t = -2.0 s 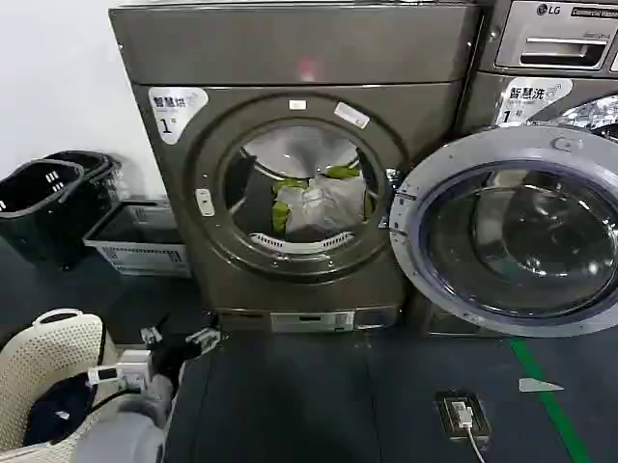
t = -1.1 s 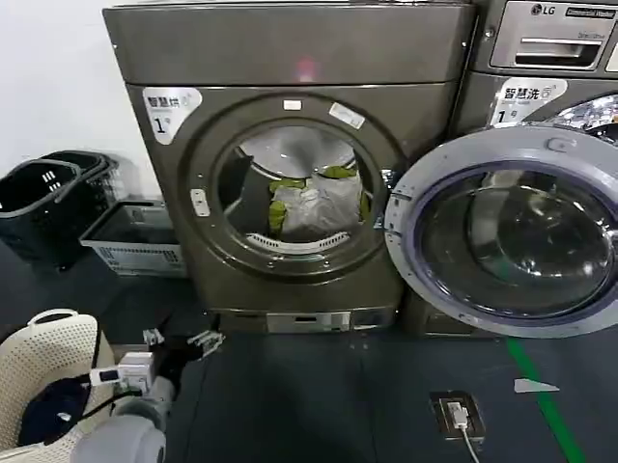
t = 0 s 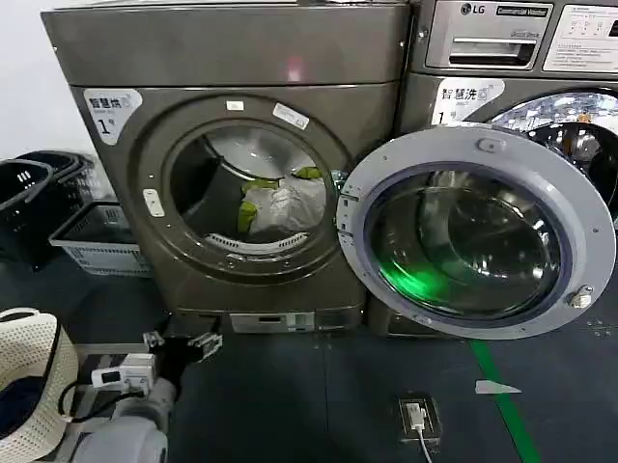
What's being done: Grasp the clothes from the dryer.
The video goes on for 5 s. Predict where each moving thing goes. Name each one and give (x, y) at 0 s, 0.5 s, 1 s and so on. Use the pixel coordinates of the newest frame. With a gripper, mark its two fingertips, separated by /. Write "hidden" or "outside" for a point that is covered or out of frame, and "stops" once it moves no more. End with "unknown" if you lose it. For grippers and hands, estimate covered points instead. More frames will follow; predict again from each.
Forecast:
light grey garment: (288, 206) (281, 207) (281, 210) (281, 216) (280, 223) (278, 230) (277, 237) (276, 248) (273, 259) (271, 273) (267, 287)
robot's left gripper: (180, 313)/(218, 313) (183, 311)/(221, 312) (186, 309)/(224, 310) (188, 311)/(226, 313) (190, 313)/(227, 314) (189, 313)/(227, 314) (190, 313)/(228, 314) (190, 313)/(227, 314) (191, 312)/(229, 313) (192, 312)/(229, 313) (204, 293)/(239, 294)

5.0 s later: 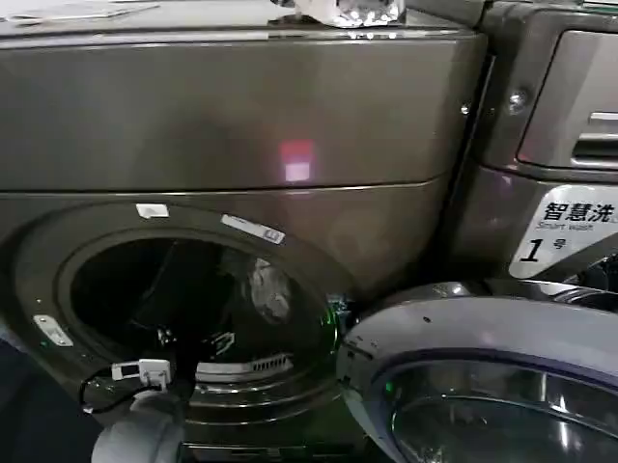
light grey garment: (267, 287) (268, 286) (267, 286) (266, 286) (266, 286) (266, 286) (267, 286) (267, 284) (264, 302) (259, 289) (251, 283)
robot's left gripper: (204, 293)/(239, 294) (227, 262)/(258, 263) (255, 231)/(272, 254) (268, 256)/(266, 284) (272, 268)/(268, 296) (277, 278)/(276, 305) (282, 294)/(282, 315) (286, 308)/(286, 308) (295, 289)/(295, 289) (276, 222)/(276, 222) (248, 203)/(248, 203)

